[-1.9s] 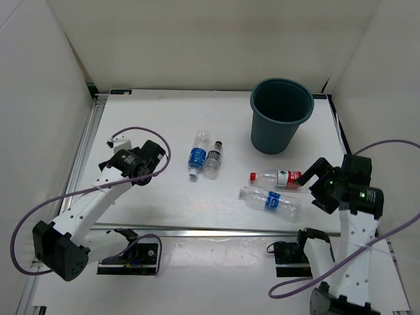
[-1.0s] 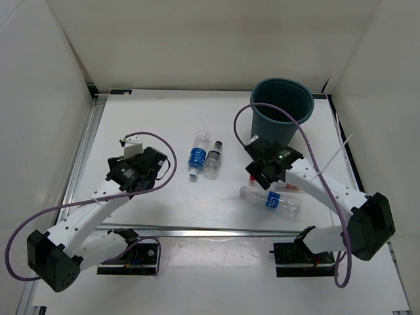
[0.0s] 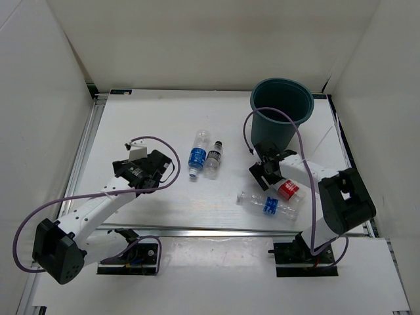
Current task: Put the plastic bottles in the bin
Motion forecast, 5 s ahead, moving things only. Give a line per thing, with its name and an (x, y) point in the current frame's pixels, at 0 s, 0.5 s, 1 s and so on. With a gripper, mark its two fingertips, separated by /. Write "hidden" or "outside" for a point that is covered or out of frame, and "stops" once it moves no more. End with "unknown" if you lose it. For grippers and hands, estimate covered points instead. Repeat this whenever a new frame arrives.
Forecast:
red-label plastic bottle: (281, 184) (270, 165) (259, 80) (273, 104) hidden hidden (282, 124) (280, 126) (281, 125) hidden (287, 119)
clear bottle with narrow blue label: (268, 205) (267, 209) (267, 209) (267, 210) (267, 210) (267, 210) (267, 210) (267, 210) (265, 207) (265, 92) (284, 74)
robot's left gripper: (120, 180)/(143, 175) (120, 180)/(143, 175) (122, 175)/(145, 169) (126, 167)/(148, 161) (126, 167)/(148, 161) (124, 180)/(147, 174) (122, 181)/(145, 174) (123, 182)/(146, 177) stops
robot's right gripper: (268, 186)/(284, 175) (268, 172)/(280, 164) (259, 61)/(277, 56) (279, 62)/(302, 62) (259, 86)/(287, 81) (248, 194)/(266, 177) (249, 214)/(263, 196) (254, 216)/(267, 197) (256, 214)/(266, 202) (239, 86)/(259, 79) (279, 55)/(299, 53)

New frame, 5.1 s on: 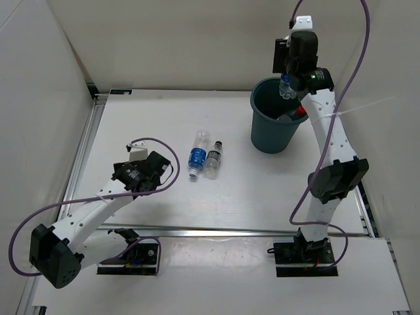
red-label plastic bottle: (287, 119) (285, 117) (280, 125) hidden hidden hidden hidden hidden (284, 123) hidden (283, 125)
clear bottle with narrow blue label: (287, 73) (272, 120) (271, 119) (269, 114) (268, 110) (268, 110) (268, 110) (268, 110) (276, 111) hidden (280, 112)
clear bottle with wide blue label: (198, 154) (198, 154) (198, 154) (198, 154) (197, 154) (190, 136) (207, 57) (253, 74) (271, 105) hidden hidden
robot's left gripper: (123, 183)/(147, 179) (156, 133)/(180, 131) (190, 140)/(209, 140) (184, 137)/(203, 134) (188, 142)/(203, 139) (176, 128)/(190, 124) (191, 28)/(204, 20) (247, 56)/(260, 52) (258, 60)/(277, 61) (193, 69)/(218, 70) (123, 152)/(148, 144)
robot's right gripper: (279, 61)/(297, 60) (267, 79)/(292, 83) (287, 80)/(315, 86) (287, 94)/(315, 98) (292, 97)/(321, 101) (295, 95)/(326, 99) (313, 96)/(343, 105) (348, 110)/(380, 124) (336, 117)/(367, 128) (272, 121)/(297, 123) (216, 146)/(235, 141)

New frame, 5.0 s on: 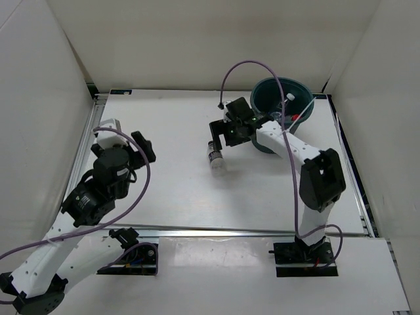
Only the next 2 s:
small black-label bottle: (217, 159) (217, 159) (213, 163) (244, 93) (274, 87)
robot's left gripper: (124, 147)/(149, 140) (107, 178)/(133, 168) (103, 182)/(128, 171) (101, 179)/(126, 168) (131, 165)/(154, 157)
robot's right gripper: (215, 147)/(234, 142) (207, 148)/(224, 147) (202, 160)/(212, 159) (215, 102)/(227, 100) (281, 62)/(294, 64)

